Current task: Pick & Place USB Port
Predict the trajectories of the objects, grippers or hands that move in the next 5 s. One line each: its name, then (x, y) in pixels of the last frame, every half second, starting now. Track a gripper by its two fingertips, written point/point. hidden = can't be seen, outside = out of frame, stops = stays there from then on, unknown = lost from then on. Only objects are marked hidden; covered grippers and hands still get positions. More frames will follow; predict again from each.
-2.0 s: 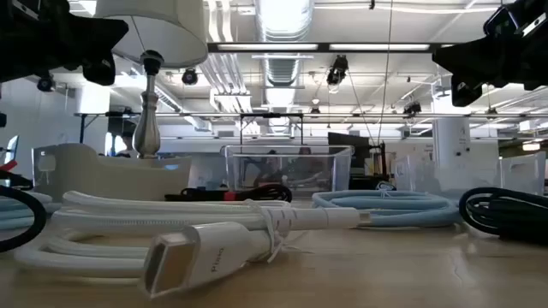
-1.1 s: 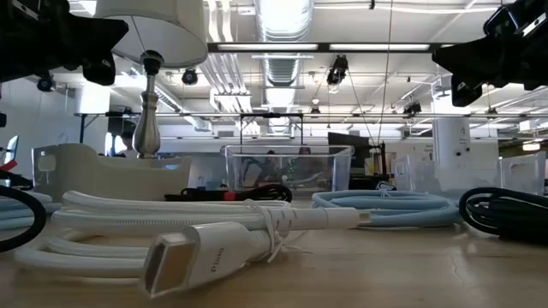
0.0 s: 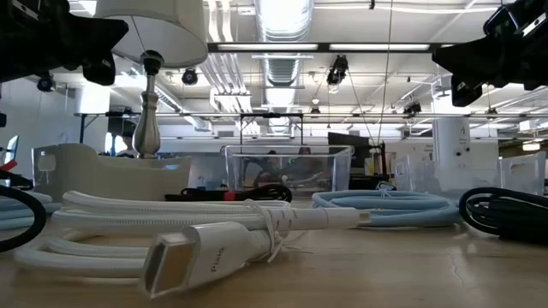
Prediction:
robot's left gripper: (128, 33)/(126, 32) (128, 33)/(126, 32) (128, 33)/(126, 32) (130, 36)/(129, 35) (134, 39)/(133, 38) (134, 41)/(134, 40) (134, 39)/(133, 37) (145, 37)/(137, 25) (148, 38)/(140, 27) (128, 67)/(117, 54) (30, 118)/(12, 101)
robot's right gripper: (434, 56)/(433, 57) (434, 56)/(433, 57) (434, 56)/(433, 57) (434, 56)/(433, 57) (434, 56)/(433, 57) (434, 56)/(433, 57) (434, 57)/(433, 57) (443, 10)/(442, 11) outside outside/(374, 8) (345, 23)/(341, 33)

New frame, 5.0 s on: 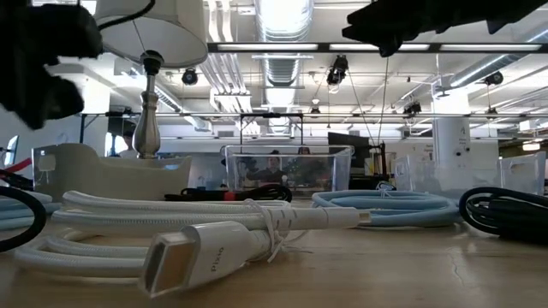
light blue coiled cable: (12, 211) (12, 211) (12, 211) (9, 211) (33, 137) (66, 127) (99, 139) (107, 158) (104, 170) stops
robot's left gripper: (30, 118)/(12, 101) outside outside outside outside (116, 70)/(116, 71) (116, 110)/(118, 112) (85, 140)/(86, 143) (84, 142)/(89, 149) (129, 115)/(133, 120) (192, 104)/(193, 105)
robot's right gripper: (345, 23)/(341, 33) (338, 33)/(334, 42) (339, 33)/(335, 42) (339, 33)/(335, 42) (339, 33)/(335, 42) (339, 33)/(335, 42) (339, 33)/(335, 42) (339, 35)/(335, 44) (340, 36)/(336, 46) (348, 58)/(344, 70) (362, 119)/(358, 129)

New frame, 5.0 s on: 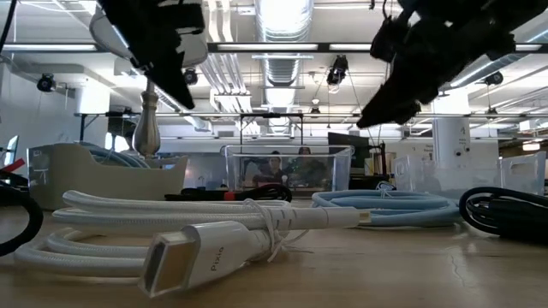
light blue coiled cable: (387, 208) (388, 208) (391, 208) (390, 187) (337, 163) (296, 145) (300, 148) (298, 148) (289, 144) (255, 135) (212, 127)
robot's left gripper: (192, 104)/(193, 105) (207, 105)/(207, 104) (207, 107)/(207, 106) (214, 102)/(217, 99) (249, 104)/(254, 96) (247, 126)/(253, 119) (248, 117)/(255, 109) (249, 123)/(256, 116) (255, 117)/(255, 117) (245, 115)/(245, 115) (188, 84)/(188, 84)
robot's right gripper: (362, 119)/(358, 129) (389, 191)/(386, 196) (390, 211)/(387, 214) (366, 181)/(365, 184) (297, 116)/(298, 116) (292, 117)/(293, 117) (295, 121)/(296, 121) (288, 109)/(288, 109) (283, 102)/(283, 102) (292, 97)/(292, 98) (306, 93)/(306, 95)

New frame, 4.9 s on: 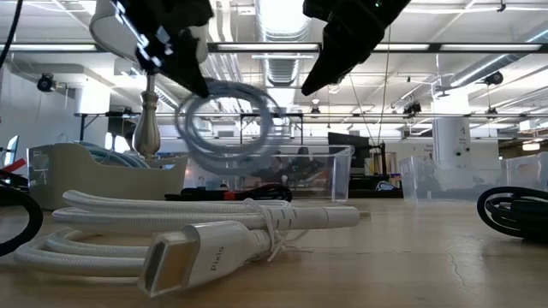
light blue coiled cable: (229, 127) (145, 124) (108, 141) (94, 156) (92, 162) stops
robot's left gripper: (203, 92)/(204, 92) (125, 80)/(125, 80) (91, 109)/(91, 109) (73, 131)/(78, 134) (77, 113)/(83, 117) (134, 96)/(140, 97) (188, 75)/(191, 72) (196, 69)/(199, 66) (200, 66)/(203, 64) stops
robot's right gripper: (305, 91)/(305, 93) (311, 102)/(311, 104) (312, 104)/(311, 105) (312, 105)/(312, 106) (312, 105)/(312, 106) (319, 107)/(319, 109) (392, 103)/(389, 107) (493, 113)/(488, 120) outside outside outside

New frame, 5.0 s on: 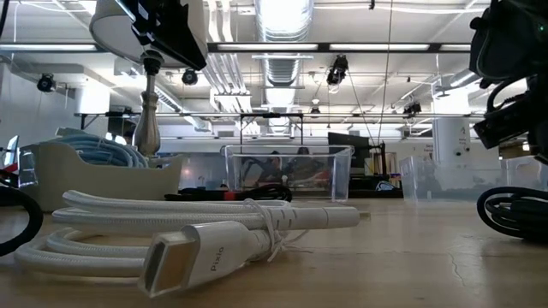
white coiled cable: hidden (516, 181) (465, 122) (428, 88) (438, 112) (459, 139) (465, 155) (468, 168) stops
robot's left gripper: (201, 66)/(203, 64) (201, 66)/(203, 64) (201, 66)/(203, 64) (201, 66)/(203, 64) (201, 66)/(204, 64) (201, 66)/(204, 64) (201, 66)/(204, 64) (196, 76)/(199, 75) (197, 75)/(200, 75) (196, 78)/(197, 74) (211, 114)/(209, 108)
robot's right gripper: outside (537, 186)/(536, 186) (458, 112)/(459, 112) (434, 78)/(434, 77) (459, 101)/(459, 100) (479, 124)/(479, 124) (475, 134)/(479, 130) (468, 137)/(476, 127) (435, 109)/(442, 103) (414, 96)/(418, 97) (399, 103)/(402, 106)

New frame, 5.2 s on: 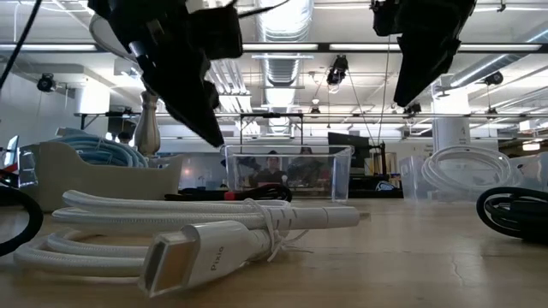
white braided Pixio cable: (181, 237) (179, 238) (177, 239) (227, 210) (276, 179) (317, 142) (336, 126) (342, 127) (349, 129) (376, 116) (403, 95)
black braided coiled cable: (13, 222) (13, 222) (13, 222) (7, 219) (3, 217) stops
robot's left gripper: (218, 140)/(214, 133) (204, 196)/(197, 192) (196, 224)/(188, 222) (211, 215)/(210, 215) (272, 136)/(272, 137) (296, 101)/(297, 102) (306, 89)/(307, 91) (306, 89)/(308, 91) (302, 89)/(307, 93) (279, 52)/(284, 52) (233, 36)/(236, 34)
robot's right gripper: (397, 102)/(400, 105) (395, 101)/(398, 104) (388, 99)/(390, 102) (373, 100)/(377, 105) (356, 99)/(360, 109) (339, 89)/(343, 102) (339, 91)/(342, 101) (345, 100)/(345, 102) (348, 96)/(349, 97) (376, 84)/(377, 85) (404, 60)/(404, 61)

